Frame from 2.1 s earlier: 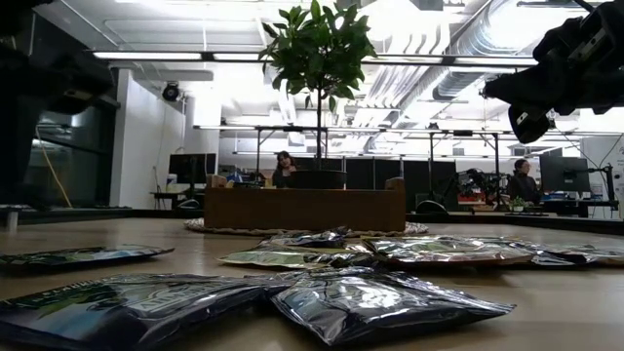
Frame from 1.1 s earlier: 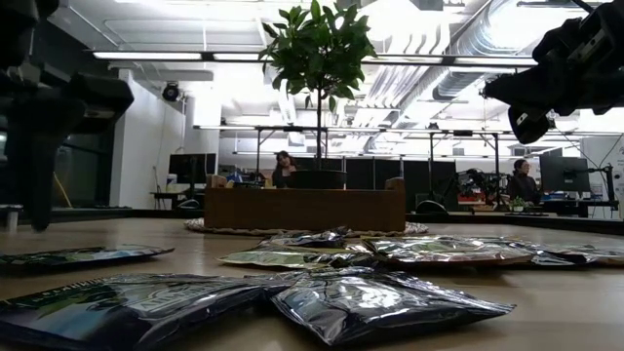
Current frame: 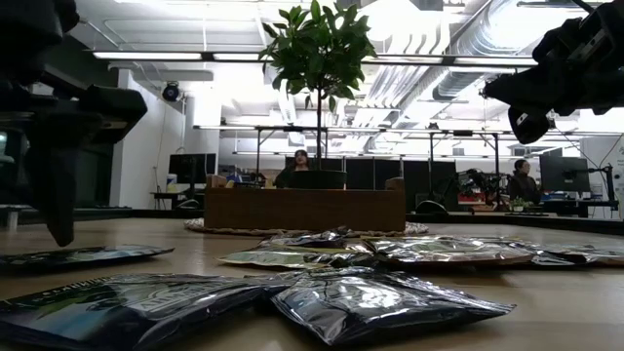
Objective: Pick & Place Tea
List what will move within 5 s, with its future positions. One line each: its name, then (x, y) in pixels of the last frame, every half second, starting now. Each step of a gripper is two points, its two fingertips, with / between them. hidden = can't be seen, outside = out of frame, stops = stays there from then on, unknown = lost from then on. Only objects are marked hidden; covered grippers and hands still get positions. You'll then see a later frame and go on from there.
dark blue tea packet: (78, 256) (82, 257) (86, 253) (90, 242) (111, 216) (131, 190) (139, 192) (186, 196) (263, 170) (285, 160) (289, 157)
robot's left gripper: (79, 237)/outside (58, 267)/outside (14, 281)/(13, 282) (67, 202)/(67, 202) (117, 108)/(117, 108) (134, 110)/(134, 110) (137, 116)/(137, 116) (198, 133)/(198, 133) (275, 111)/(275, 111) (282, 114)/(282, 114) (284, 108)/(284, 108)
robot's right gripper: (488, 87)/(488, 87) (488, 87)/(488, 87) (488, 87)/(488, 87) (488, 87)/(488, 87) (488, 87)/(488, 87) (488, 87)/(488, 87) (488, 87)/(488, 87) (490, 84)/(490, 84) (488, 113)/(488, 113) (470, 126)/(470, 126) (389, 121)/(389, 121)

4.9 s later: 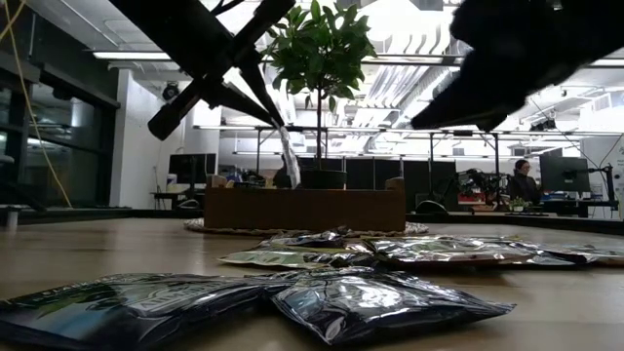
robot's left gripper: (284, 109)/(284, 109) (284, 109)/(284, 109) (284, 112)/(284, 112) (284, 112)/(284, 112) (287, 113)/(287, 113) (303, 103)/(303, 103) (303, 104)/(303, 104) (309, 99)/(309, 99) (309, 98)/(309, 98) (314, 92)/(318, 88) (264, 92)/(285, 73)
robot's right gripper: (406, 124)/(406, 124) (301, 152)/(301, 152) (281, 147)/(285, 147) (272, 153)/(295, 158) (271, 148)/(295, 150) (276, 155)/(299, 154) (274, 142)/(299, 144) (276, 143)/(298, 145) (285, 144)/(288, 144) (283, 147)/(283, 147) (315, 155)/(315, 155)

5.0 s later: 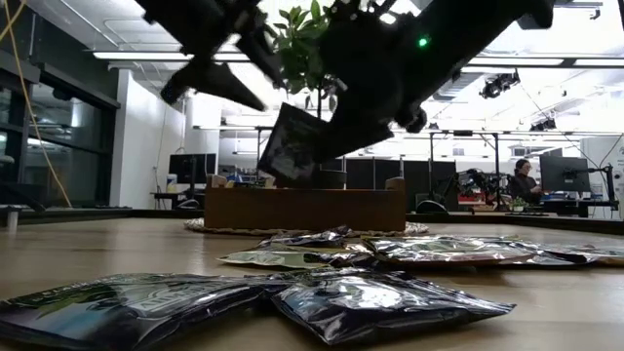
dark blue tea packet: (293, 145) (348, 118) (373, 107) (362, 129) (362, 150) (364, 156) (366, 162) (366, 169) (364, 177) (363, 185) (362, 189)
robot's left gripper: (264, 92)/(285, 73) (225, 69)/(238, 53) (209, 83)/(213, 57) (207, 77)/(210, 50) (207, 77)/(210, 50) (207, 77)/(209, 50) (207, 77)/(210, 49) (207, 76)/(210, 49) (207, 75)/(209, 47) (205, 74)/(207, 45) (220, 93)/(221, 62)
robot's right gripper: (315, 155)/(315, 155) (378, 126)/(378, 126) (394, 100)/(394, 100) (375, 126)/(375, 126) (378, 158)/(378, 158) (380, 167)/(380, 167) (377, 165)/(377, 165) (382, 169)/(382, 169) (382, 169)/(382, 169) (381, 156)/(379, 158) (388, 90)/(386, 98)

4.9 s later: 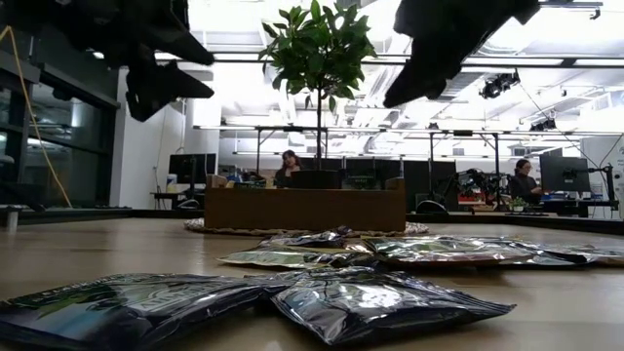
dark blue tea packet: (306, 238) (306, 238) (305, 233) (304, 229) (304, 228) (304, 227) (304, 227) (304, 230) (304, 233) (312, 202) (334, 147)
green tea packet: (291, 258) (291, 258) (289, 258) (287, 258) (287, 258) (287, 258) (287, 258) (287, 258) (283, 259) (279, 260) (276, 260)
robot's left gripper: (216, 79)/(216, 47) (248, 121)/(252, 85) (268, 166)/(278, 130) (268, 219)/(287, 192) (264, 228)/(285, 202) (262, 230)/(283, 205) (263, 230)/(284, 204) (267, 227)/(287, 200) (265, 227)/(285, 200) (278, 161)/(291, 125) (257, 139)/(267, 105)
robot's right gripper: (385, 95)/(383, 102) (384, 101)/(388, 115) (349, 161)/(364, 179) (351, 187)/(369, 204) (336, 193)/(354, 212) (329, 197)/(347, 216) (328, 197)/(345, 215) (330, 211)/(339, 221) (332, 222)/(332, 222) (320, 195)/(320, 195) (353, 114)/(353, 114)

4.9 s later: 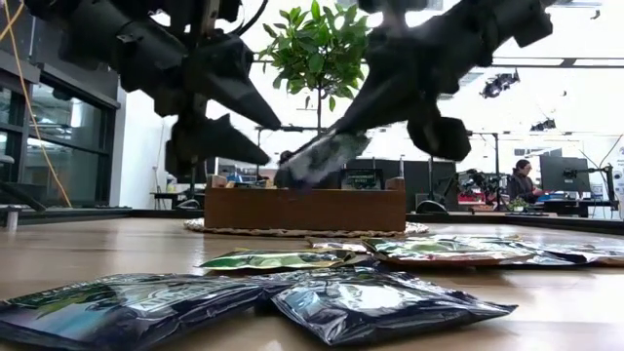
dark blue tea packet: (323, 159) (379, 98) (396, 109) (383, 136) (373, 160) (372, 171) (369, 192) stops
robot's left gripper: (268, 140)/(279, 106) (221, 109)/(226, 75) (198, 78)/(197, 41) (193, 76)/(190, 38) (193, 77)/(190, 40) (192, 77)/(189, 40) (187, 75)/(182, 35) (133, 71)/(117, 20) (54, 99)/(16, 36) (62, 125)/(30, 49) (44, 150)/(21, 62)
robot's right gripper: (338, 125)/(338, 125) (384, 73)/(384, 73) (395, 88)/(395, 88) (371, 120)/(371, 120) (370, 142)/(370, 142) (374, 144)/(372, 145) (377, 141)/(375, 144) (344, 91)/(344, 91) (295, 35)/(295, 35) (239, 117)/(239, 117) (204, 187)/(204, 187)

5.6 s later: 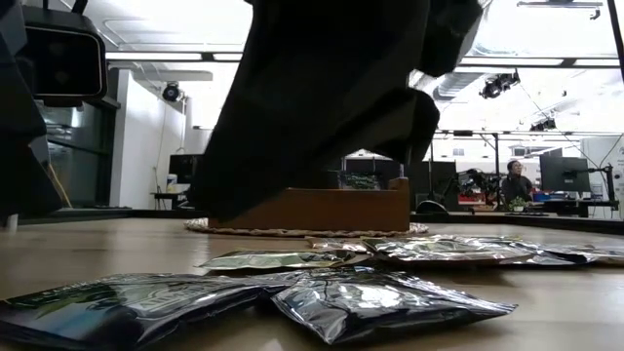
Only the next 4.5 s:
dark blue tea packet: (132, 305) (112, 310) (93, 314) (80, 299) (70, 286) (69, 278) (76, 266) (106, 215) (155, 110) (185, 47)
dark blue tea packet: (378, 304) (387, 304) (395, 303) stops
robot's left gripper: (56, 168)/(41, 91) (48, 172)/(43, 95) outside/(20, 130) (3, 251)/(36, 188) (1, 298)/(34, 237) (25, 278)/(27, 274) (20, 274)/(20, 274) (75, 164)/(75, 164) (130, 72)/(130, 72) (175, 14)/(175, 14)
robot's right gripper: (206, 210)/(206, 210) outside outside (184, 340)/(184, 340) (158, 308)/(158, 308) (157, 308)/(157, 308) (164, 190)/(164, 190) (201, 10)/(207, 22) outside/(233, 33) outside/(219, 25)

